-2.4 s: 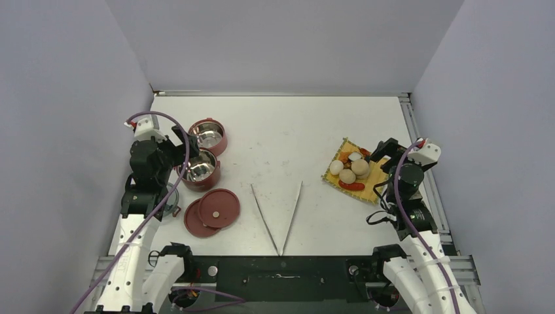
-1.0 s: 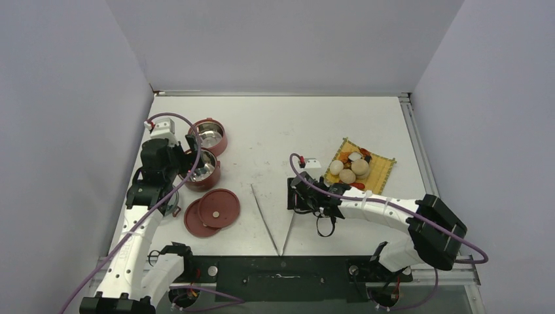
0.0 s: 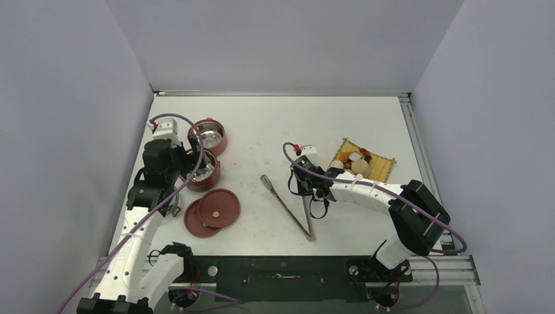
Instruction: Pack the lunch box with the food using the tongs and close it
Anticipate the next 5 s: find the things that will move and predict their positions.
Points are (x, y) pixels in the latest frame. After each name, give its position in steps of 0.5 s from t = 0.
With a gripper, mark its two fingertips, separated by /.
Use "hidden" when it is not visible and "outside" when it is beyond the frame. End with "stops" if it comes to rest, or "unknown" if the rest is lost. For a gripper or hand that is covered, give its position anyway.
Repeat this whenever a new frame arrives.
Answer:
robot's right gripper: (301, 187)/(301, 187) (303, 184)/(305, 184) (294, 186)/(312, 183) (291, 206)/(312, 197) (287, 211)/(307, 200) (288, 214)/(307, 204) (291, 217)/(310, 207) (288, 214)/(308, 205) (286, 211)/(307, 201) (288, 202)/(310, 194) (285, 207)/(305, 197)

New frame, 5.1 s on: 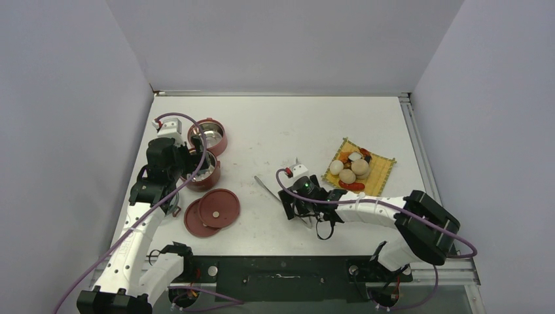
metal tongs: (290, 195) (293, 193) (296, 191) (299, 188) (321, 172) (338, 169) (345, 171) (344, 173) (343, 175) stops
robot's right gripper: (285, 208)/(305, 198) (282, 204)/(302, 194) (290, 201)/(306, 194) (295, 198)/(305, 193) (314, 178)/(326, 175) (332, 175)/(344, 174) (337, 180)/(347, 180) (338, 182)/(348, 182) stops

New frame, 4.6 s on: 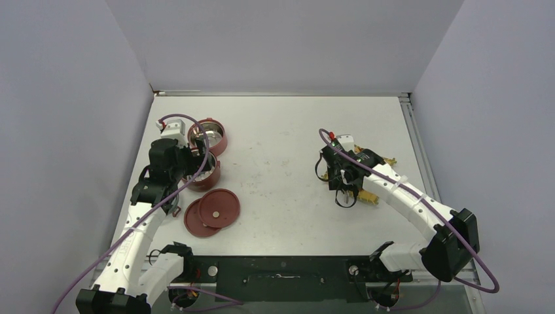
metal tongs: (342, 177) (343, 176) (345, 173) (346, 169) (346, 166) (340, 165) (311, 165) (281, 171) (261, 175) (254, 175) (271, 174)
red steel-lined lunch box bowl: (200, 170) (200, 170) (200, 170) (200, 170) (200, 170) (204, 171) (223, 172) (229, 173) stops
white round bun: hidden hidden hidden hidden (330, 146) (322, 144) (292, 143) (259, 153) (239, 159) (234, 166) (235, 170)
robot's left gripper: (184, 158)/(209, 155) (184, 158)/(209, 155) (182, 160)/(207, 155) (166, 174)/(189, 164) (173, 181)/(182, 177) (183, 178)/(185, 178) (204, 176)/(205, 175) (201, 173)/(214, 170) (181, 164)/(200, 158) stops
robot's right gripper: (336, 185)/(345, 184) (340, 184)/(348, 184) (343, 181)/(351, 180) (342, 174)/(350, 174) (340, 174)/(348, 173) (335, 174)/(343, 173) (313, 174)/(320, 172) (280, 181)/(287, 177) (260, 183)/(266, 179) (253, 185)/(262, 178) (257, 181)/(265, 175)

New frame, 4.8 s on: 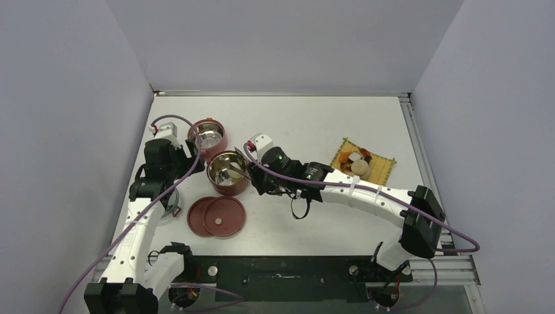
metal tongs: (254, 174) (292, 173) (330, 173) (362, 172) (365, 175) (366, 177) (368, 175) (371, 172) (342, 163) (293, 162) (261, 165)
tan round bun: (360, 167) hidden hidden hidden hidden hidden hidden hidden (287, 140) (262, 150) (231, 160)
robot's left gripper: (183, 164)/(202, 159) (190, 159)/(210, 155) (190, 155)/(211, 151) (189, 157)/(210, 154) stops
robot's right gripper: (252, 183)/(261, 176) (282, 172)/(290, 168) (335, 169)/(345, 169) (357, 175)/(367, 176) (360, 181)/(370, 182) (360, 186)/(369, 187) (362, 182)/(368, 183) (365, 177)/(371, 178) (344, 168)/(348, 167) (286, 174)/(290, 172) (263, 174)/(266, 172)

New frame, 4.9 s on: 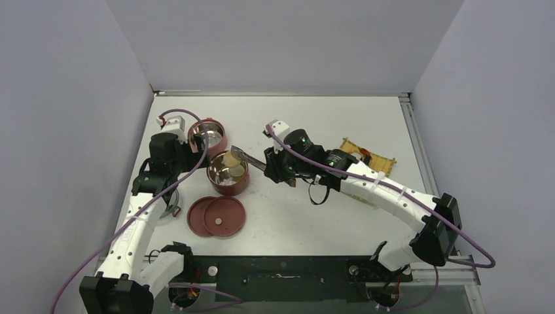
metal tongs: (262, 165) (256, 169) (257, 168) (291, 156) (335, 168) (348, 177) (351, 180) (351, 180) (352, 180) (352, 179) (332, 171)
tan round bun: (232, 159) (228, 166) (226, 178) stops
robot's right gripper: (265, 173)/(268, 171) (258, 176)/(261, 174) (255, 175)/(262, 170) (281, 166)/(289, 162) (329, 177)/(338, 176) (349, 187)/(359, 185) (349, 190)/(360, 188) (349, 191)/(360, 189) (351, 191)/(359, 190) (350, 187)/(357, 186) (328, 174)/(334, 173)

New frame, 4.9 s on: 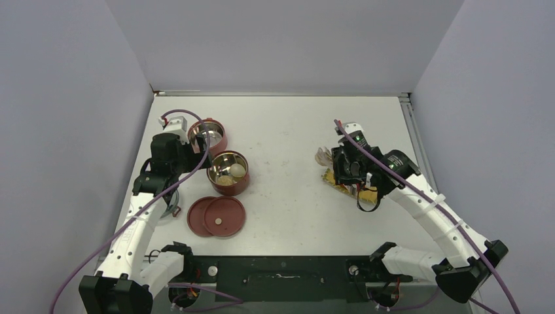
metal tongs: (343, 171) (260, 168) (252, 175) (246, 179) (246, 178) (264, 168) (313, 155) (363, 166) (377, 171) (378, 174) (379, 175)
tan round bun: (323, 158) (231, 157) (227, 165) stops
robot's left gripper: (188, 158)/(211, 154) (186, 157)/(209, 153) (185, 157)/(208, 153) (185, 157)/(208, 153) (185, 157)/(208, 153) (184, 157)/(208, 153) (193, 159)/(216, 157) (199, 161)/(221, 160) stops
robot's right gripper: (335, 177)/(341, 176) (265, 177)/(269, 173) (251, 180)/(255, 177) (249, 187)/(253, 183) (246, 188)/(253, 182) (255, 181)/(263, 175) (311, 160)/(320, 158) (367, 171)/(378, 173) (370, 180)/(380, 184) (367, 185)/(377, 188) (368, 185)/(375, 188)

